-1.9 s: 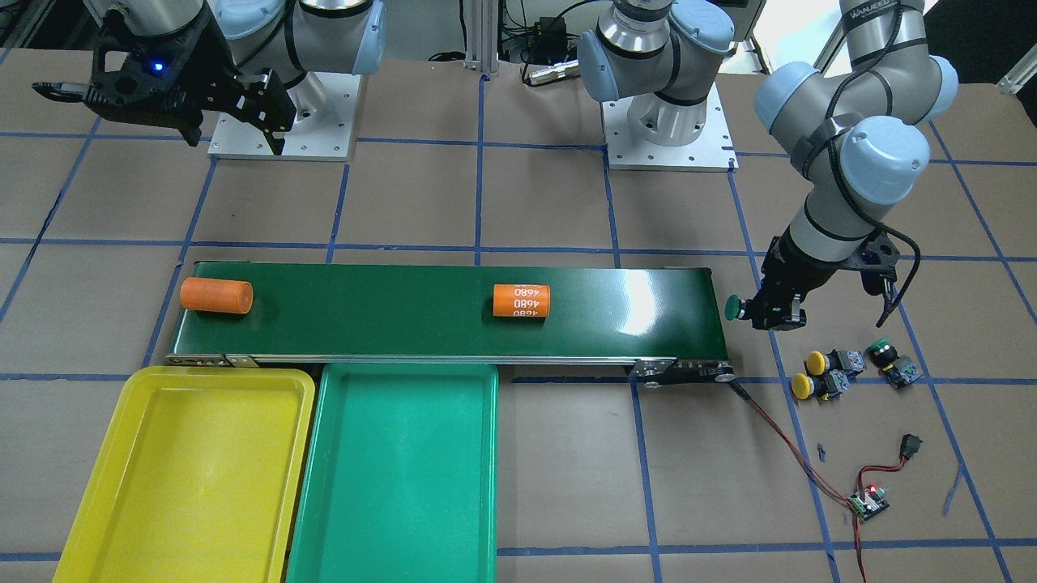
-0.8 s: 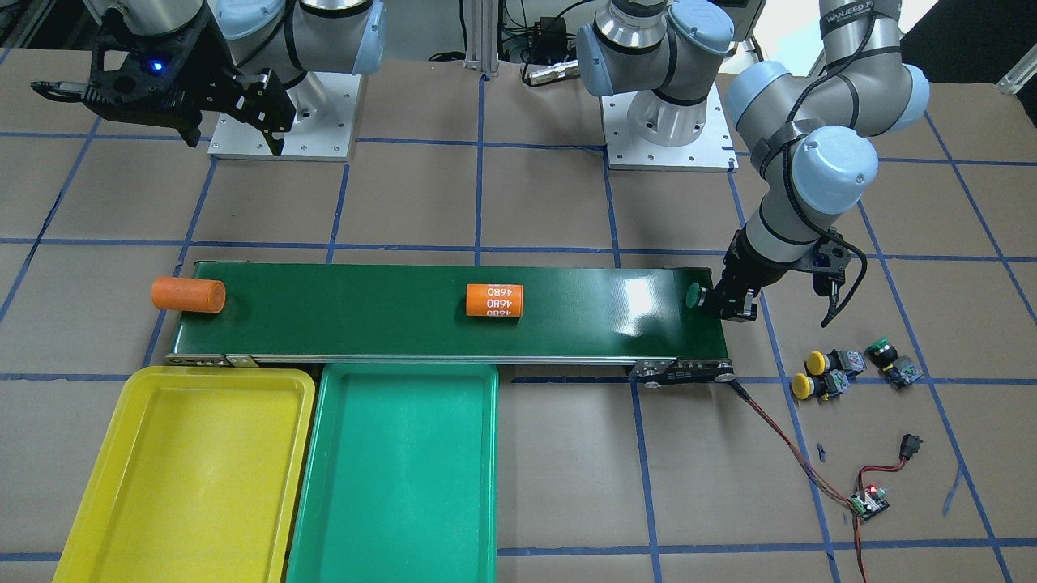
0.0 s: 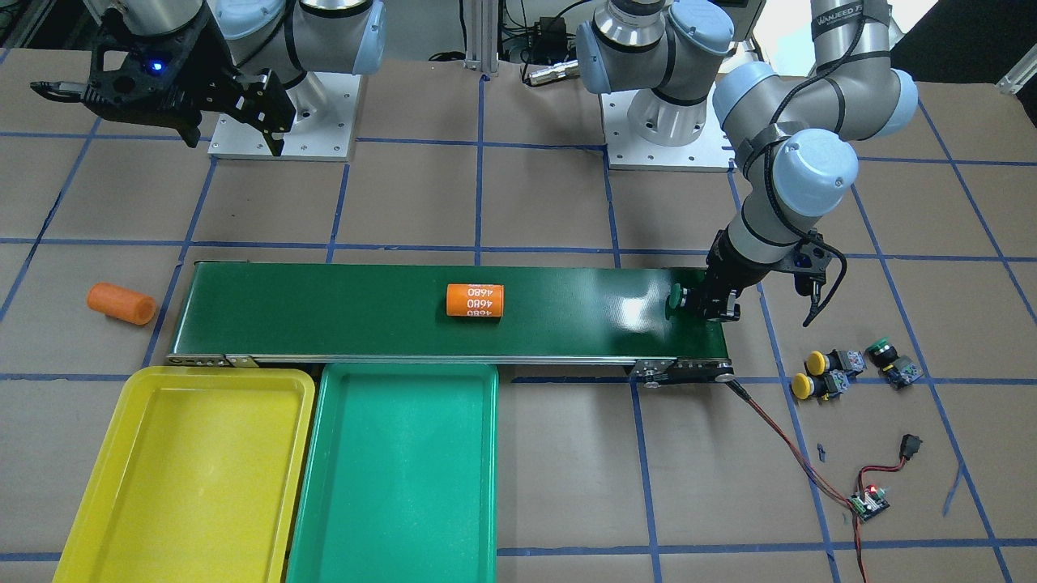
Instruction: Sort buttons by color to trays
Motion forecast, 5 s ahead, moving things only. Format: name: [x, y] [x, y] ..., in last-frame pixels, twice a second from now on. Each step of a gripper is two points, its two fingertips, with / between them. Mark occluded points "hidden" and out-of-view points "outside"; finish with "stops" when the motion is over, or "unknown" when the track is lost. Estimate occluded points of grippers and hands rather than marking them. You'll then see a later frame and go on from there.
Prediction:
orange cylinder with white numbers: [475, 301] [461, 300] [449, 300] [440, 300] [426, 300] [412, 300] [400, 300] [387, 300] [375, 298] [362, 298] [349, 298]
green push button: [697, 300] [685, 302] [675, 303] [666, 303] [652, 302] [639, 301] [628, 301] [617, 301] [606, 301] [593, 301] [580, 301]
robot's left gripper: [703, 293]/[703, 315] [717, 278]/[717, 323] [756, 283]/[757, 325] [796, 289]/[796, 324] [826, 301]/[827, 333] [879, 323]/[879, 355] [925, 340]/[917, 369] [935, 355]/[919, 381] [919, 357]/[901, 380] [917, 351]/[896, 373] [909, 353]/[888, 374]
robot's right gripper: [278, 154]/[201, 146] [278, 154]/[201, 146] [278, 155]/[201, 146] [276, 159]/[200, 148] [264, 184]/[201, 154] [254, 202]/[217, 153] [252, 205]/[234, 149] [264, 211]/[254, 153] [292, 222]/[282, 165] [300, 223]/[290, 167] [312, 224]/[304, 168]

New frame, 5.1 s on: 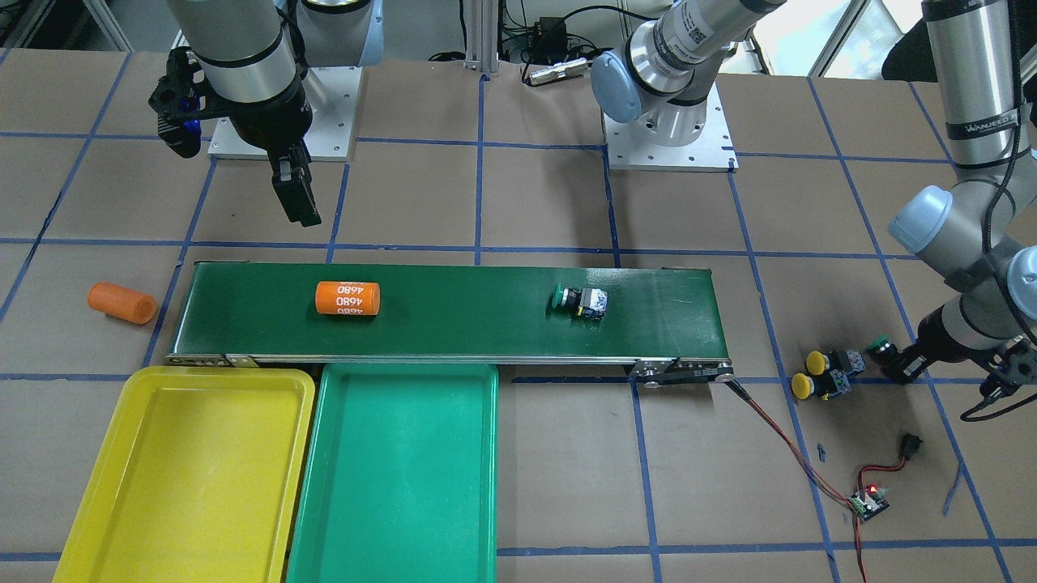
orange cylinder with white numbers: [347, 298] [338, 298] [322, 298] [308, 298] [295, 297] [283, 296] [269, 296] [257, 296] [244, 296] [231, 295] [219, 295]
green push button: [578, 301] [570, 301] [555, 300] [541, 300] [530, 300] [518, 300] [506, 300] [494, 300] [482, 300] [470, 300] [459, 300]
green push button: [893, 363] [893, 363] [895, 364] [883, 362] [860, 356] [835, 351] [791, 347] [759, 336] [728, 324] [714, 302] [706, 295]
robot's left gripper: [908, 354]/[888, 374] [909, 362]/[894, 376] [913, 364]/[900, 380] [905, 363]/[894, 382] [884, 355]/[874, 375] [854, 350]/[846, 371] [811, 345]/[803, 367] [771, 340]/[764, 362] [742, 322]/[736, 345] [724, 293]/[721, 315] [713, 283]/[712, 306]
robot's right gripper: [314, 225]/[306, 168] [334, 237]/[327, 181] [338, 243]/[332, 187] [346, 252]/[343, 197] [361, 260]/[359, 205] [374, 273]/[371, 219] [370, 285]/[369, 230] [373, 295]/[373, 240] [374, 300]/[375, 245] [382, 297]/[386, 243] [411, 309]/[416, 259]

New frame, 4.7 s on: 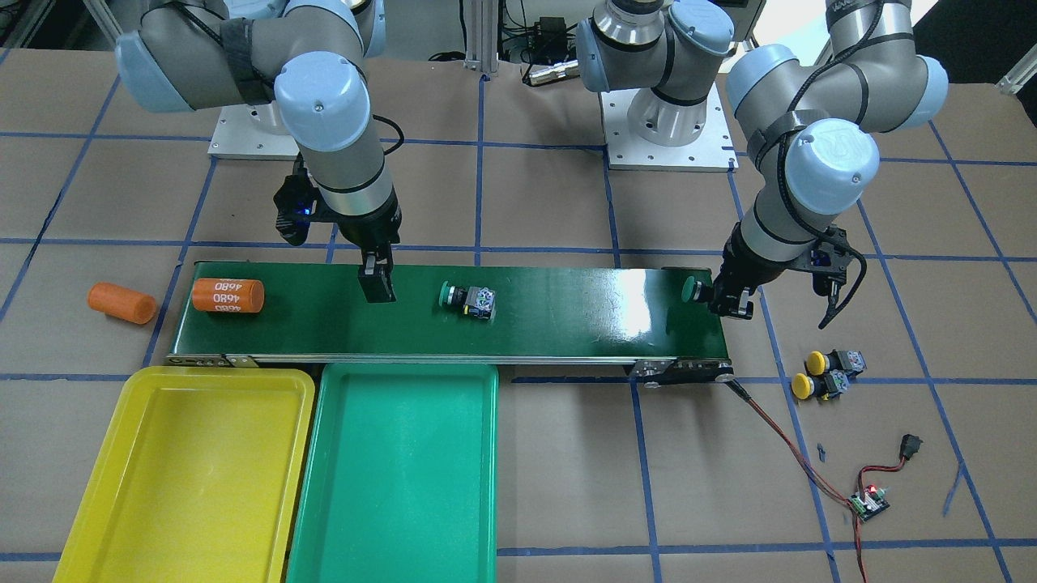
orange cylinder with white numbers: [227, 295] [215, 295] [202, 295] [190, 295] [191, 284] [192, 273] [193, 264] hidden hidden hidden [203, 259]
green push button: [467, 300] [455, 300] [443, 301] [431, 301] [413, 313] [395, 326] [382, 349] [386, 407] [391, 463] stops
green push button: [710, 295] [704, 296] [699, 297] [694, 298] [690, 300] [686, 303] [682, 304] [673, 304] [664, 304] [653, 304] [643, 303]
robot's left gripper: [719, 288]/[717, 310] [710, 282]/[709, 305] [699, 283]/[700, 306] [702, 289]/[703, 312] [703, 291]/[704, 314] [703, 288]/[705, 317] [705, 280]/[709, 321] [728, 285]/[731, 327] [780, 293]/[778, 336] [833, 313]/[831, 355] [862, 326]/[863, 367]
robot's right gripper: [391, 300]/[396, 246] [415, 310]/[420, 261] [425, 311]/[428, 262] [427, 314]/[429, 264] [427, 311]/[427, 274] [415, 316]/[415, 295] [382, 374]/[380, 350] [389, 454]/[387, 428] [392, 475]/[387, 426] [378, 447]/[373, 384] [358, 374]/[355, 315]

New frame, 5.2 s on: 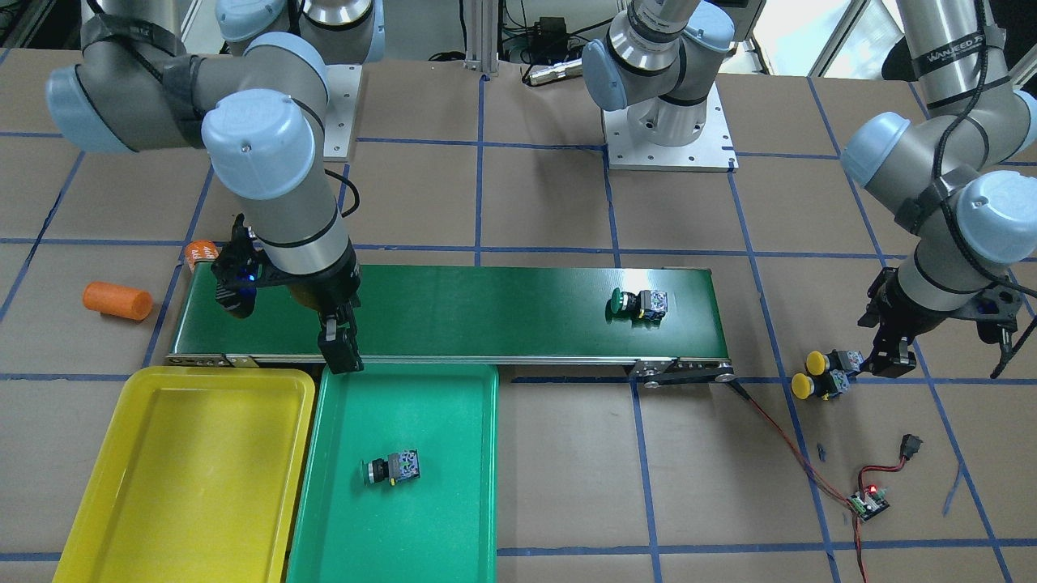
green push button: [638, 303] [625, 303] [612, 303] [599, 303] [587, 303] [576, 303] [564, 303] [552, 303] [540, 303] [528, 303] [515, 303]
robot's left gripper: [864, 330]/[867, 371] [854, 338]/[862, 383] [856, 335]/[869, 382] [847, 331]/[861, 376] [841, 333]/[853, 375] [837, 344]/[846, 375] [853, 348]/[862, 377] [850, 355]/[858, 377] [853, 345]/[868, 385] [843, 335]/[858, 386] [832, 336]/[844, 381]
robot's right gripper: [352, 340]/[351, 283] [349, 299]/[347, 242] [349, 298]/[347, 241] [349, 298]/[348, 241] [352, 297]/[350, 240] [356, 295]/[354, 239] [356, 304]/[359, 248] [356, 318]/[362, 262] stops

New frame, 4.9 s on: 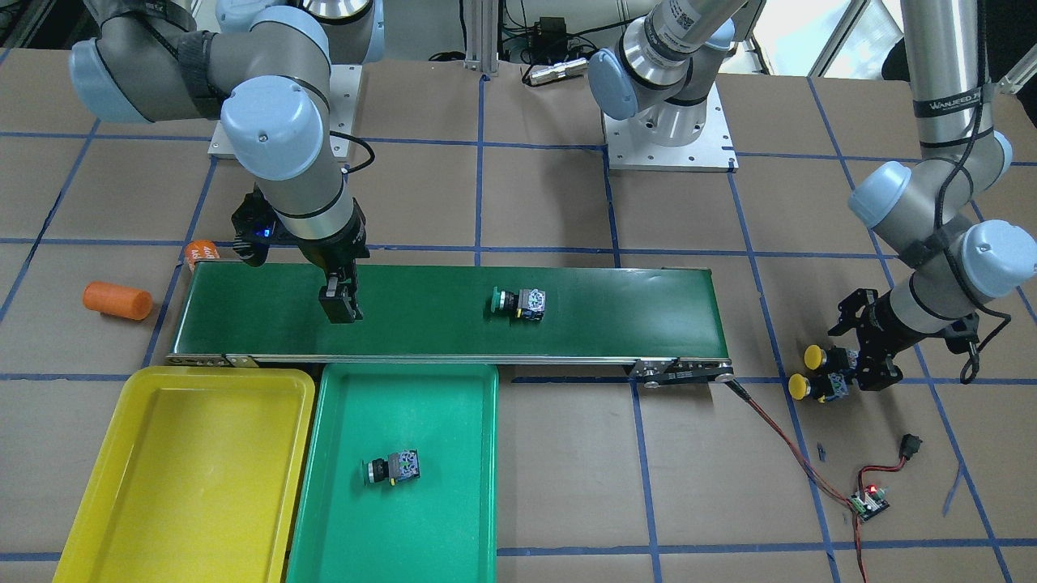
green push button: [517, 303] [505, 303] [493, 303] [481, 303] [468, 303] [458, 302] [448, 301] [436, 302] [424, 302] [413, 304] [404, 308]
yellow push button: [833, 358] [838, 356] [842, 353] [828, 351] [763, 351] [715, 336] [688, 316] [692, 313] [697, 309] [697, 306] [686, 307]
robot's left gripper: [833, 335]/[845, 382] [836, 347]/[841, 369] [851, 347]/[857, 369] [842, 348]/[848, 370] [783, 351]/[786, 374] [718, 338]/[716, 360] [697, 312]/[694, 333] [698, 302]/[696, 323] [704, 301]/[705, 323] [717, 296]/[718, 329] [737, 293]/[741, 343]
robot's right gripper: [357, 316]/[363, 260] [353, 314]/[360, 258] [355, 311]/[361, 255] [361, 309]/[367, 254] [367, 317]/[374, 263] [381, 324]/[386, 270] [394, 323]/[398, 269] [399, 324]/[403, 271] [405, 326]/[408, 273] [412, 324]/[414, 272] [410, 321]/[411, 280]

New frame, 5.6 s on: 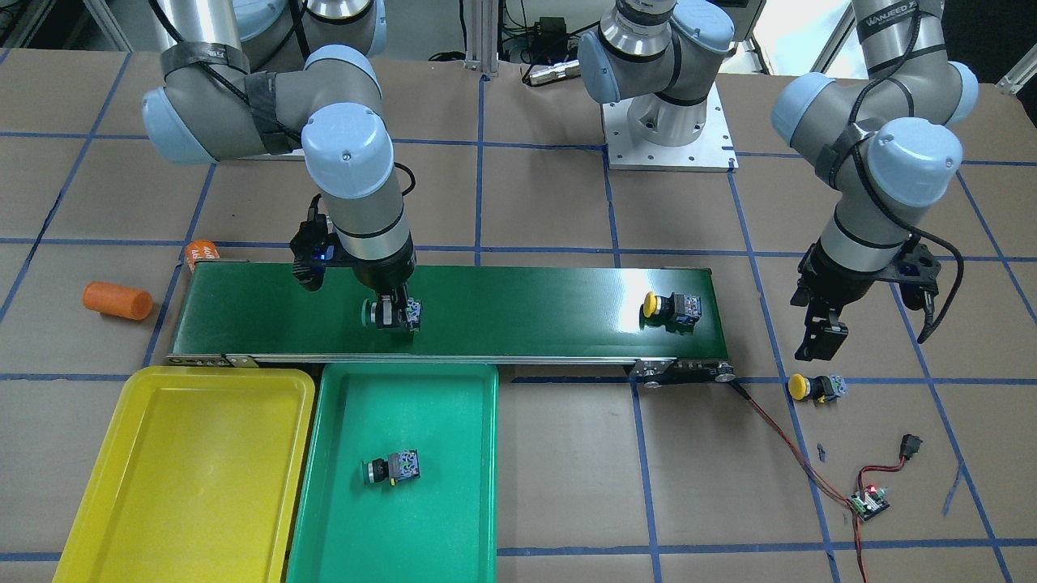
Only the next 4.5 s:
green push button: [392, 314] [380, 367] [367, 419] [363, 441] stops
yellow push button: [671, 308] [660, 308] [650, 308] [639, 308] [628, 308] [618, 308] [607, 308] [596, 307] [583, 307] [571, 306]
robot's left gripper: [791, 306]/[796, 357] [835, 318]/[835, 363] [847, 340]/[845, 383] [842, 366]/[843, 407] [834, 372]/[842, 413] [825, 365]/[834, 408] stops
robot's right gripper: [403, 329]/[404, 305] [390, 400]/[391, 374] [384, 448]/[383, 423] [363, 459]/[360, 406] [349, 401]/[345, 341] [351, 329]/[346, 270] stops

